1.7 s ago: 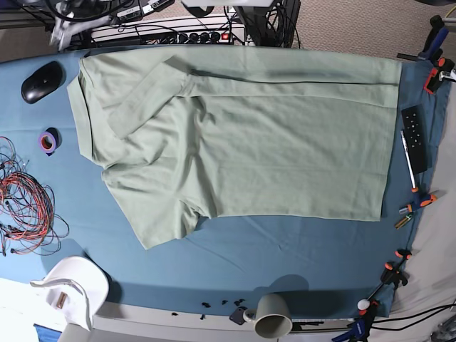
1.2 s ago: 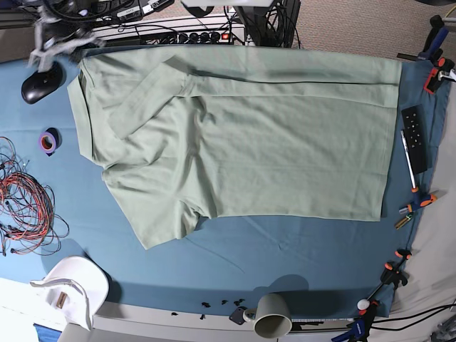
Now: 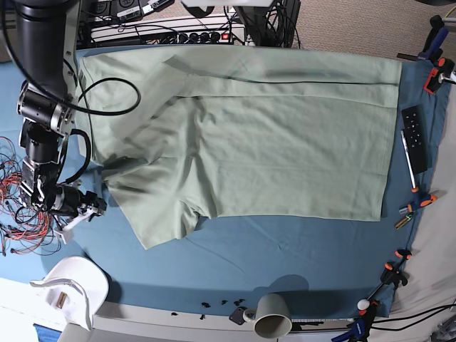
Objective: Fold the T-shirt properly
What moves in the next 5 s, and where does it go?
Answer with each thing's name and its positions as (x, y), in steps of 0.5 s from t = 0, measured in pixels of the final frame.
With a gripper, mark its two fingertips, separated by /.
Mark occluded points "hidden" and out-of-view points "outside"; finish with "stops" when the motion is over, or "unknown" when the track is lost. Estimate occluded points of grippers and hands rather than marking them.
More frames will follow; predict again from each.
pale green T-shirt: (237, 139) (237, 139) (237, 139) (237, 139) (237, 139) (237, 141) (237, 139) (237, 133) (236, 120) (234, 109) (233, 102)
robot's left gripper: outside outside (434, 211)/(423, 211) (394, 210)/(387, 213) (375, 216)/(368, 219) (369, 228)/(368, 228) (375, 224)/(374, 224) (396, 217)/(395, 217) (406, 177)/(405, 177) (400, 152)/(400, 152) (402, 146)/(399, 147)
robot's right gripper: (107, 200)/(100, 197) (154, 201)/(147, 199) (147, 203)/(147, 203) (147, 203)/(146, 203) (147, 203)/(146, 203) (147, 204)/(146, 204) (125, 215)/(125, 215) (133, 201)/(132, 201) (135, 141)/(134, 142) (102, 108)/(101, 108) (123, 98)/(115, 99)

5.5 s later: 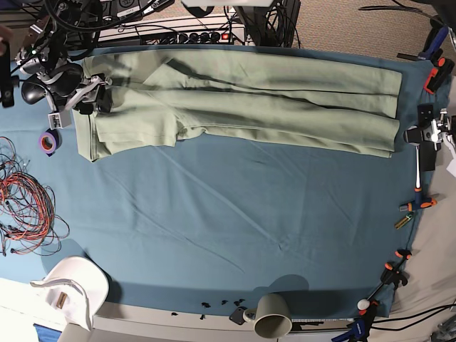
pale green T-shirt: (233, 101) (233, 101) (233, 101) (233, 101) (233, 101) (223, 99) (190, 98) (181, 98) (178, 98) stops
black remote control: (426, 138) (426, 136) (426, 135) (425, 134) (423, 134) (411, 134) (378, 132) stops
screwdriver with orange collar: (418, 169) (418, 169) (417, 169) (416, 169) (415, 169) (409, 170) (395, 173) stops
robot's left gripper: (416, 140)/(408, 143) (414, 133)/(406, 137) (408, 132)/(399, 133) (399, 119)/(390, 117) (380, 126)/(371, 125) (345, 118)/(344, 117) (250, 103)/(250, 101) (198, 113)/(197, 111) (182, 115)/(182, 113) (178, 115)/(177, 113) (182, 119)/(176, 109)

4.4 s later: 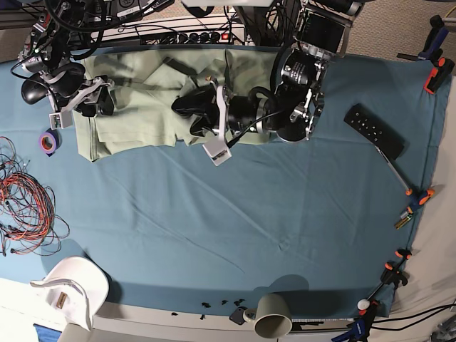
robot's left gripper: (178, 115)/(177, 113) (184, 121)/(175, 106) (180, 114)/(179, 113) (150, 100)/(149, 98) (152, 109)/(148, 99) (192, 115)/(192, 114) (195, 100)/(195, 100) (158, 76)/(158, 75) (149, 50)/(149, 49) stops
robot's right gripper: (114, 106)/(99, 108) (114, 107)/(98, 109) (113, 107)/(98, 109) (113, 107)/(98, 109) (113, 107)/(98, 109) (113, 107)/(98, 109) (113, 108)/(98, 110) (113, 109)/(97, 111) (80, 127)/(59, 127) (102, 127)/(87, 124) (108, 115)/(95, 114)

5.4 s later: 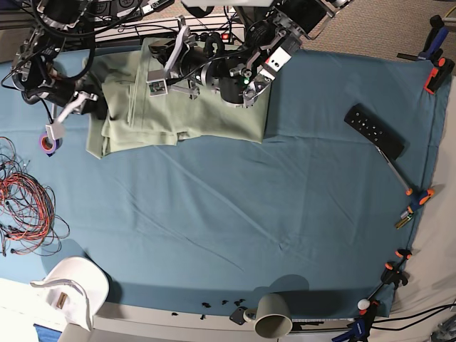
pale green T-shirt: (179, 95) (192, 95) (205, 95) (214, 95) (217, 95) (219, 95) stops
robot's left gripper: (152, 51)/(151, 50) (155, 53)/(155, 52) (223, 85)/(223, 84) (273, 112)/(273, 112) (273, 113)/(272, 112) (299, 149)/(298, 148) (305, 153)/(302, 149) (276, 126)/(274, 121) (238, 109)/(237, 104) (242, 145)/(240, 139) (251, 136)/(249, 131)
robot's right gripper: (115, 110)/(114, 109) (175, 99)/(173, 100) (208, 101)/(207, 102) (244, 102)/(242, 103) (253, 97)/(251, 98) (267, 94)/(265, 95) (267, 94)/(265, 95) (267, 88)/(266, 89) (267, 90)/(265, 91) (272, 80)/(270, 81) (272, 81)/(270, 82)

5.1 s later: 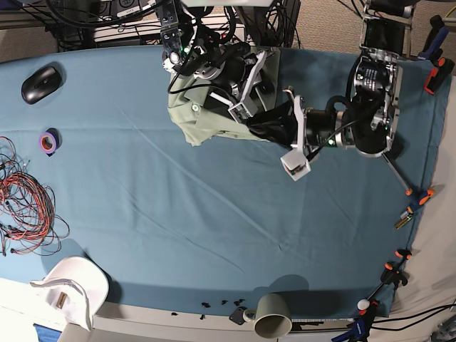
robot's left gripper: (253, 133)/(251, 128) (257, 116)/(256, 115) (250, 117)/(250, 117) (247, 116)/(246, 115) (246, 112)/(246, 111) (262, 118)/(261, 118) (268, 118)/(268, 117) (269, 120)/(268, 118) (269, 128)/(267, 126) (298, 127)/(293, 121) (326, 103)/(316, 92)
robot's right gripper: (272, 81)/(270, 82) (273, 81)/(271, 82) (273, 81)/(271, 82) (273, 81)/(271, 82) (271, 79)/(269, 80) (272, 77)/(271, 78) (275, 92)/(273, 93) (279, 92)/(262, 104) (272, 105)/(255, 120) (164, 154)/(144, 159) (178, 151)/(159, 156)

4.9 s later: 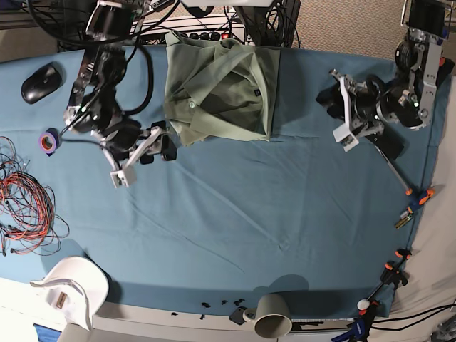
robot's left gripper: (329, 112)/(319, 101) (313, 65)/(304, 54) (294, 53)/(284, 42) (288, 68)/(278, 56) (278, 70)/(267, 60) (273, 67)/(262, 57) (278, 79)/(278, 79) (295, 85)/(287, 78) (304, 75)/(293, 64) (294, 68)/(283, 58) (280, 65)/(269, 54)
robot's right gripper: (175, 149)/(156, 153) (194, 133)/(178, 143) (192, 135)/(184, 139) (192, 135)/(184, 139) (192, 135)/(185, 139) (192, 135)/(185, 140) (175, 142)/(175, 142) (167, 146)/(156, 150) (187, 143)/(177, 147) (203, 131)/(201, 132) (198, 133)/(197, 133)

